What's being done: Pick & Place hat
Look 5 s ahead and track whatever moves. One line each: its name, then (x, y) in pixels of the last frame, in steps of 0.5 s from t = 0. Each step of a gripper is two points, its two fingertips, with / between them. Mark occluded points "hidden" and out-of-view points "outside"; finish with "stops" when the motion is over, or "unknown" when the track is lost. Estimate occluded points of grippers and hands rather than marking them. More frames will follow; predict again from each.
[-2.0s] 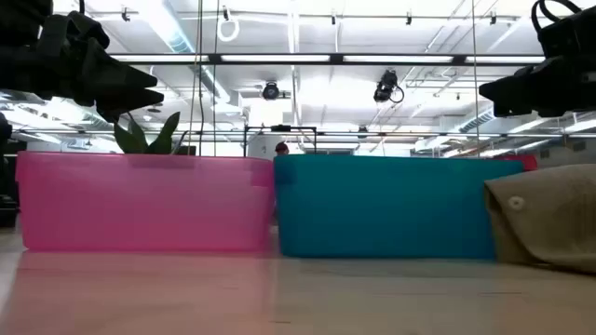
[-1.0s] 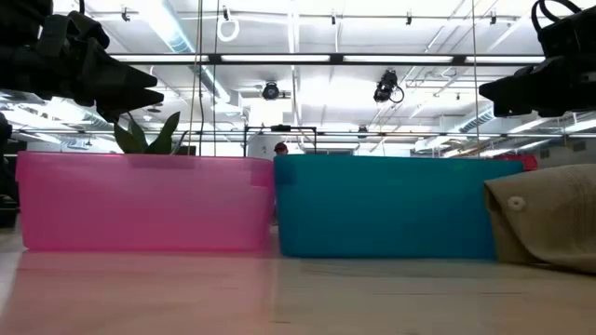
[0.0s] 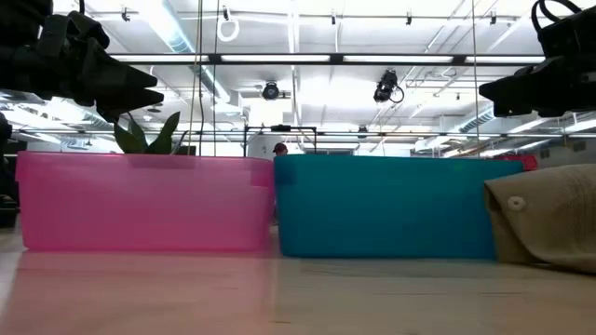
robot's right gripper: (481, 91)/(481, 91) (482, 91)/(481, 91) (482, 91)/(481, 91) (481, 91)/(481, 92) (481, 91)/(481, 91) (478, 78)/(478, 78) (465, 49)/(465, 49) outside outside outside outside

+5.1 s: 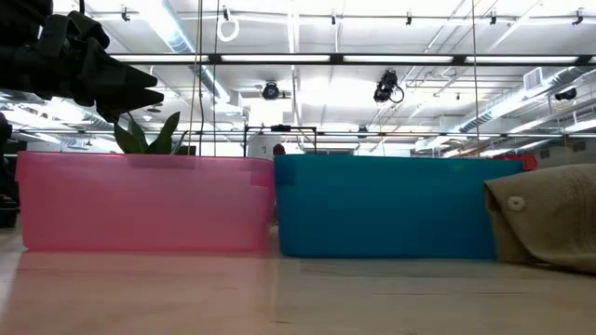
dark cap: hidden hidden hidden hidden hidden hidden hidden hidden hidden (414, 133) (389, 142)
robot's right gripper: outside (401, 50)/(402, 50) (416, 112)/(416, 113) (430, 135)/(429, 139) (452, 190)/(448, 191) (454, 207)/(450, 206) (443, 207)/(442, 207) (452, 194)/(452, 194) (439, 148)/(439, 148) (410, 104)/(410, 104) (384, 94)/(384, 94)

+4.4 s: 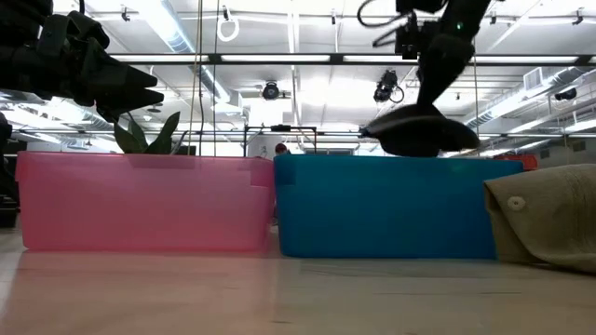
dark cap: (419, 131) (394, 141) (368, 150) hidden hidden hidden hidden hidden hidden hidden hidden
teal plastic bin: (397, 207) (399, 207) (401, 207) (406, 207) (411, 207) stops
robot's right gripper: (416, 113)/(416, 113) (387, 92)/(387, 92) (368, 121)/(368, 121) (370, 158)/(370, 158) (381, 178)/(381, 179) (388, 176)/(387, 177) (387, 174)/(382, 180) (388, 146)/(378, 163) (363, 135)/(363, 150) (346, 118)/(355, 127) (337, 136)/(353, 143)

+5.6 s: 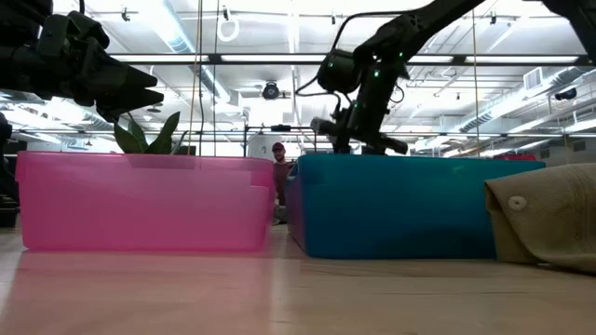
black beanie: hidden hidden hidden (348, 133) (368, 107) (378, 133) (385, 177) (393, 192) stops
robot's right gripper: (338, 178)/(356, 182) (346, 205)/(359, 205) (352, 187)/(353, 187) (350, 105)/(350, 105) (365, 82)/(365, 82) (369, 113)/(369, 113) (379, 181)/(379, 181) (384, 191)/(383, 191) (378, 163)/(372, 165) (356, 127)/(350, 132) (356, 67)/(350, 80)

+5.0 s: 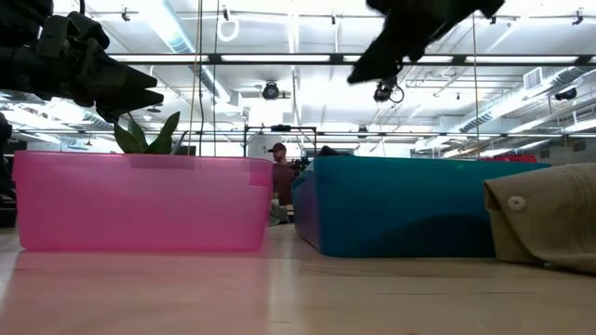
gray beanie: (246, 213) (246, 213) (246, 213) (246, 213) (246, 213) (246, 213) (246, 213) (246, 213) (246, 213) (247, 211) (253, 201)
robot's left gripper: (164, 97)/(158, 83) (164, 94)/(157, 78) (165, 96)/(161, 85) (166, 92)/(164, 82) (166, 82)/(165, 71) (172, 60)/(174, 49) (219, 74)/(224, 67) (239, 116)/(242, 111) (248, 155)/(248, 152) (236, 189)/(236, 189) (234, 207)/(233, 205)
robot's right gripper: (356, 67)/(350, 80) (418, 12)/(405, 32) (458, 11)/(436, 35) (463, 13)/(440, 36) outside/(441, 20) (472, 3)/(448, 24) (465, 18)/(445, 37) (459, 30)/(440, 48) (454, 40)/(437, 57) stops

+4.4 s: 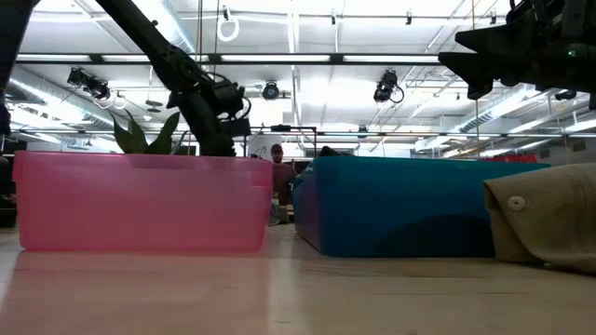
gray beanie: (246, 213) (251, 203) (257, 193) (263, 182) (280, 146) (295, 116) (296, 113) (298, 111) (302, 112) (305, 114) (311, 122)
robot's left gripper: (238, 185)/(238, 185) (233, 205)/(232, 203) (240, 201)/(240, 201) (260, 170)/(260, 170) (271, 142)/(271, 142) (291, 104)/(291, 104) (290, 103)/(290, 103) (293, 98)/(293, 98) (292, 98)/(292, 98) (294, 98)/(293, 97) (290, 100)/(287, 95)
robot's right gripper: (454, 39)/(437, 58) (454, 39)/(437, 58) (451, 41)/(436, 59) (446, 38)/(435, 59) (455, 9)/(441, 32) (400, 44)/(396, 57) (333, 62)/(337, 67) (303, 96)/(308, 96) (301, 97)/(303, 98) (303, 100)/(303, 100) (308, 109)/(308, 109)

